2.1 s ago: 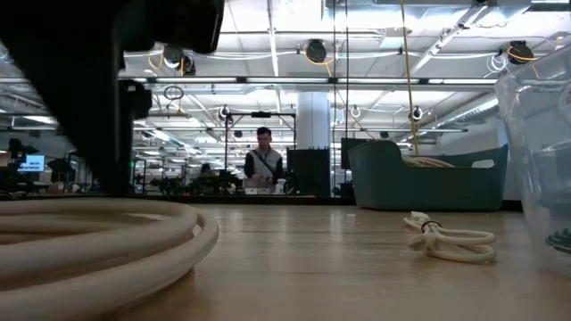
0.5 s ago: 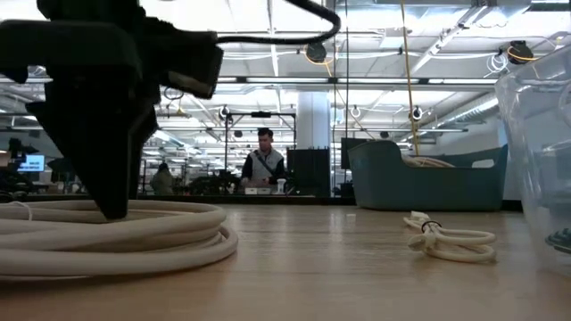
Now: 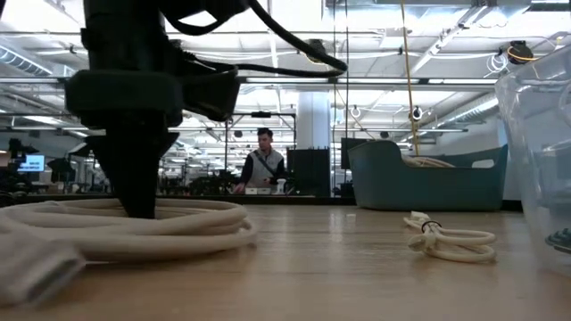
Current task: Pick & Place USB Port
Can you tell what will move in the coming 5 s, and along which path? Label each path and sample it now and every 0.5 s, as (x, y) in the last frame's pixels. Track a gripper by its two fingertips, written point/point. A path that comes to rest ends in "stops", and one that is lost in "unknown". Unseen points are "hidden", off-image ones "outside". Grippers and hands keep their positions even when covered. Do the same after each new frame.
large coiled white cable: (125, 235) (263, 130) (255, 7) hidden hidden (296, 2) hidden hidden hidden hidden hidden
robot's left gripper: (147, 223)/(146, 226) (216, 147)/(223, 145) (237, 24)/(241, 19) outside outside outside outside outside outside outside outside

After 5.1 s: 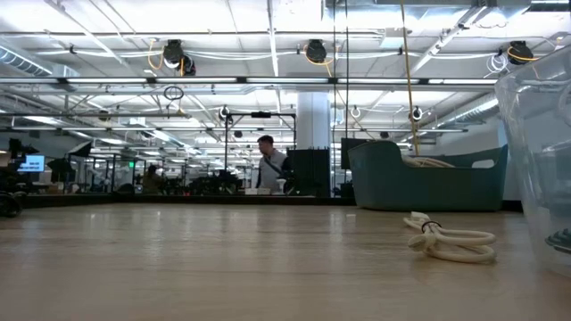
large coiled white cable: hidden hidden (403, 3) (357, 1) (266, 5) (351, 54) (421, 99) (457, 141) (443, 152) (419, 155) (388, 156)
robot's right gripper: outside outside outside outside outside (350, 29)/(350, 29) (424, 78)/(424, 78) (458, 115)/(458, 115) (439, 128)/(439, 128) (414, 143)/(414, 143) (386, 148)/(386, 148)

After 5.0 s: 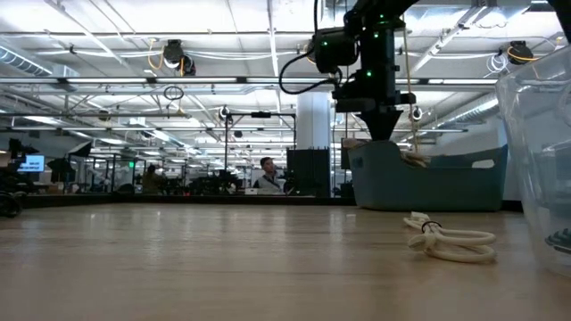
large coiled white cable: (388, 156) (403, 158) stops
robot's left gripper: outside outside outside outside outside outside outside outside (404, 5)/outside (393, 111)/(407, 102) (397, 126)/(415, 117)
robot's right gripper: (386, 148)/(386, 148) (401, 148)/(401, 147) (401, 149)/(403, 148) (398, 151)/(406, 146) (361, 113)/(375, 115) outside outside outside outside outside outside

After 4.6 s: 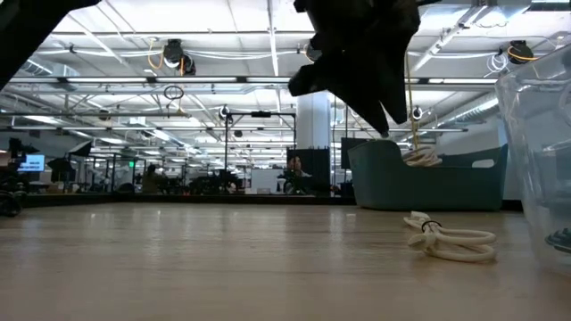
small white cable with black tie: (449, 239) (449, 239) (449, 239) (449, 236) (419, 227) (385, 227) (368, 233) (368, 233) (368, 233) (368, 233) (314, 226)
robot's left gripper: (387, 120)/(403, 111) (396, 146)/(415, 138) (401, 187)/(435, 176) (416, 223)/(442, 216) (410, 227)/(410, 227) (329, 217)/(329, 217) (345, 164)/(345, 164) (311, 178)/(349, 169) (321, 208)/(365, 200) (313, 225)/(350, 220) (330, 224)/(332, 224)

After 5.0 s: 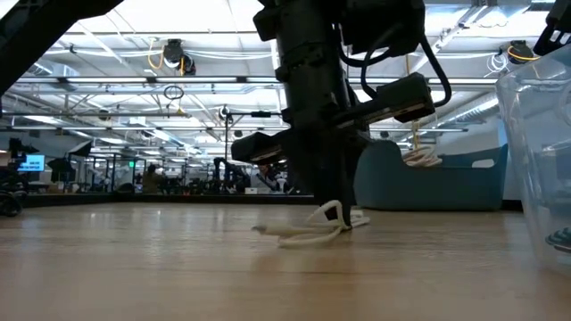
small white cable with black tie: (314, 226) (289, 218) (329, 91) (347, 12) (343, 3) (348, 2) hidden hidden hidden hidden hidden
robot's left gripper: (330, 224)/(332, 224) (303, 219)/(303, 219) (337, 85)/(337, 85) outside outside outside outside outside outside outside outside
robot's right gripper: outside outside outside/(512, 19) outside outside outside/(382, 8) outside outside outside outside outside

